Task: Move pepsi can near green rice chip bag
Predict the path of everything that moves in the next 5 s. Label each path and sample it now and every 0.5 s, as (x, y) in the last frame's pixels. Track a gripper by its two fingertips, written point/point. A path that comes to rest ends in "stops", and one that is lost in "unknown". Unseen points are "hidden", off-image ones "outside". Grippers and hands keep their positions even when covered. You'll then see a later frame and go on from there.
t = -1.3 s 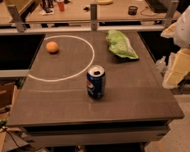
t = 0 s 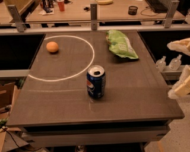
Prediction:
blue pepsi can: (96, 82) (96, 82) (96, 82) (96, 82) (96, 82) (96, 82) (96, 82) (96, 82) (96, 79) (96, 77) (98, 77)
robot gripper: (168, 45)/(170, 96) (160, 55)/(167, 106) (153, 64)/(164, 117) (147, 70)/(157, 124) (137, 74)/(133, 126) (131, 71)/(117, 117) (124, 69)/(106, 111) (116, 67)/(98, 106) (104, 67)/(91, 95) (95, 69)/(87, 86) (96, 70)/(89, 86)

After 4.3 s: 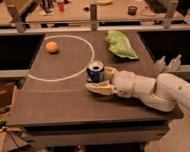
blue pepsi can: (96, 77) (97, 77) (99, 78) (117, 78) (138, 77) (151, 75) (159, 67) (157, 65) (154, 60) (149, 54) (145, 52)
robot gripper: (94, 69)/(86, 86) (96, 70)/(88, 86) (97, 71)/(90, 86) (114, 71)/(107, 86) (135, 71)/(126, 84) (148, 70)/(138, 81) (156, 62)/(146, 73) (155, 60)/(144, 70) (152, 56)/(141, 65) (149, 52)/(138, 59) (146, 50)/(134, 57)

